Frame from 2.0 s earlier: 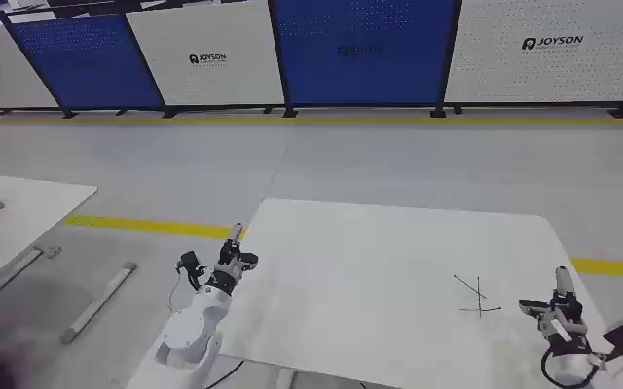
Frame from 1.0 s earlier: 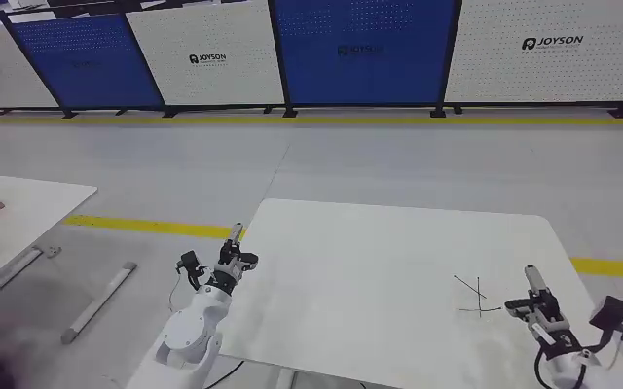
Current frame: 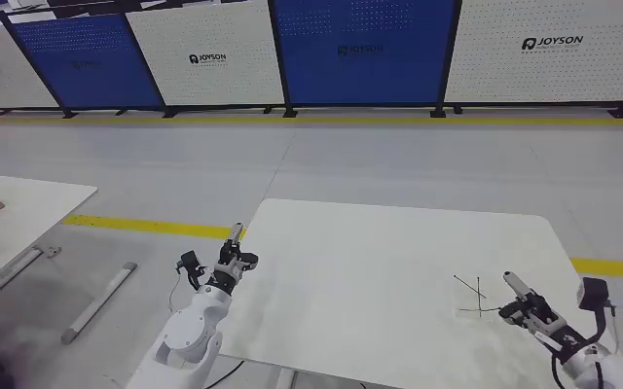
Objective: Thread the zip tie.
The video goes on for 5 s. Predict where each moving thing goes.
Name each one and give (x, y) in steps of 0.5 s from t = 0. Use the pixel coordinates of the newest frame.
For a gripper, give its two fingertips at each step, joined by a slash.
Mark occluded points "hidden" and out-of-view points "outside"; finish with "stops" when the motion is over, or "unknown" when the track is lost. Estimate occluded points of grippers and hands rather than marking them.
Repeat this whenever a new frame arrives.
robot's right gripper: (507, 273)/(504, 305) (497, 273)/(497, 306) (495, 275)/(504, 303) (478, 279)/(493, 304) (478, 291)/(504, 309) (476, 292)/(506, 310) (484, 292)/(523, 312) (480, 287)/(519, 312) (476, 289)/(517, 318) (479, 292)/(521, 321) (489, 303)/(507, 316)

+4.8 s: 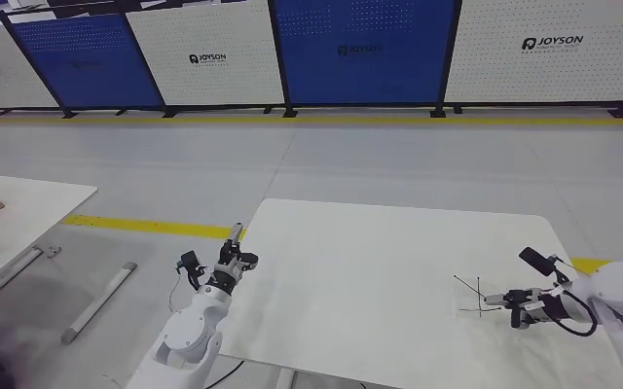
black zip tie: (480, 310) (480, 310) (480, 310) (480, 310) (482, 309) (487, 301) (479, 293) (471, 292) (456, 294) (437, 292) (431, 289)
robot's right gripper: (484, 298)/(514, 320) (492, 306)/(506, 316) (491, 304)/(506, 315) (493, 305)/(503, 312) (499, 306)/(500, 307) (507, 298)/(507, 299) (505, 296)/(506, 297) (487, 292)/(487, 292) (475, 284)/(475, 284) (459, 290)/(459, 290) (449, 284)/(449, 283)

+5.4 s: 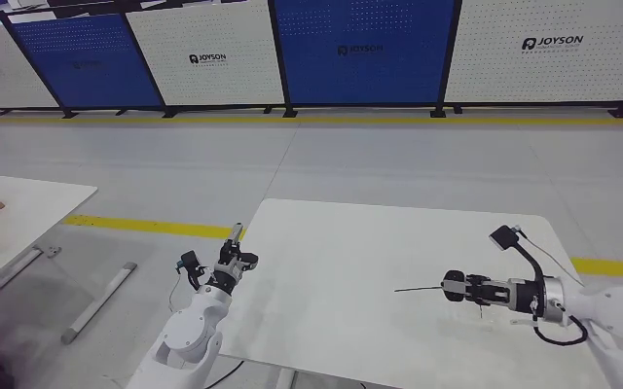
black zip tie: (420, 288) (416, 291) (412, 295) (408, 286) (404, 275) (403, 269) (401, 261) (396, 259) (391, 259) (391, 256) (390, 250)
robot's right gripper: (440, 285)/(440, 285) (436, 287)/(436, 287) (430, 291)/(430, 291) (430, 291)/(430, 291) (426, 272)/(426, 272) (420, 268)/(420, 268) (416, 258)/(417, 258) (416, 258)/(417, 258) (405, 257)/(405, 256) (406, 257)/(407, 256) (403, 249)/(404, 249)

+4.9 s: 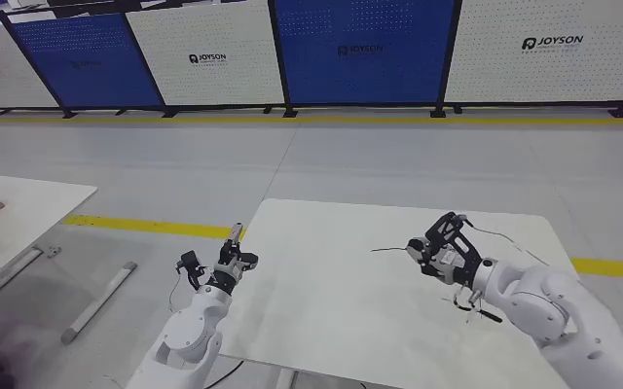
black zip tie: (391, 249) (386, 253) (382, 258) (377, 261) (377, 262) (379, 266) (379, 266) (378, 268) (376, 272) (374, 273) (367, 271)
robot's left gripper: (250, 255)/(238, 222) (250, 255)/(238, 222) (250, 255)/(238, 222) (250, 255)/(238, 222) (250, 255)/(238, 222) (251, 255)/(239, 222) (286, 288)/(273, 242) (292, 286)/(280, 239) (308, 294)/(303, 248) (315, 299)/(309, 251) (338, 297)/(333, 248)
robot's right gripper: (405, 248)/(406, 248) (400, 253)/(400, 252) (397, 252)/(397, 251) (390, 262)/(391, 262) (389, 266)/(389, 265) (391, 269)/(391, 268) (391, 269)/(391, 268) (390, 269)/(391, 268) (384, 276)/(385, 275) (380, 273)/(381, 272) (367, 271)/(367, 270)

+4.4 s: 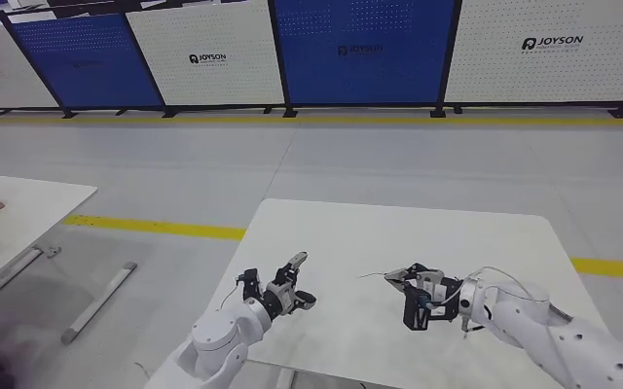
black zip tie: (375, 273) (368, 272) (362, 270) (359, 269) (359, 269) (359, 270) (357, 272) (353, 272) stops
robot's left gripper: (309, 296)/(304, 249) (338, 301)/(333, 251) (341, 300)/(334, 249) (354, 300)/(344, 247) (355, 292)/(343, 245) (359, 280)/(354, 258) (358, 270)/(358, 269) (352, 268)/(352, 268) stops
robot's right gripper: (384, 275)/(384, 274) (367, 270)/(367, 270) (367, 271)/(367, 270) (367, 271)/(367, 270) (367, 271)/(367, 270) (367, 271)/(367, 270) (367, 271)/(367, 270) (378, 287)/(388, 242) (397, 291)/(423, 231) (391, 283)/(421, 236) (379, 270)/(407, 238)

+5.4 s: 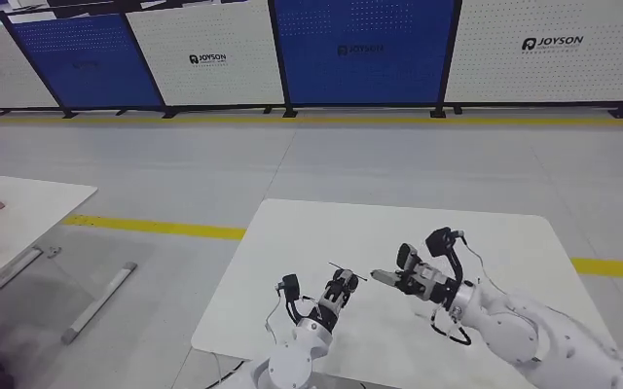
black zip tie: (349, 271) (349, 271) (349, 271) (349, 271) (357, 276) (363, 279) (362, 276) stops
robot's left gripper: (350, 269)/(350, 268) (350, 269)/(350, 268) (350, 269)/(350, 268) (350, 269)/(350, 268) (358, 273)/(358, 273) (366, 276)/(366, 276) (362, 272)/(362, 272) stops
robot's right gripper: (372, 274)/(398, 251) (408, 259)/(410, 269) (406, 266)/(405, 282) (406, 266)/(405, 282) (407, 270)/(404, 290) (395, 271)/(396, 293) (386, 271)/(390, 290) (381, 271)/(386, 291) (379, 265)/(385, 287) (374, 271)/(378, 284) (373, 278)/(373, 278)

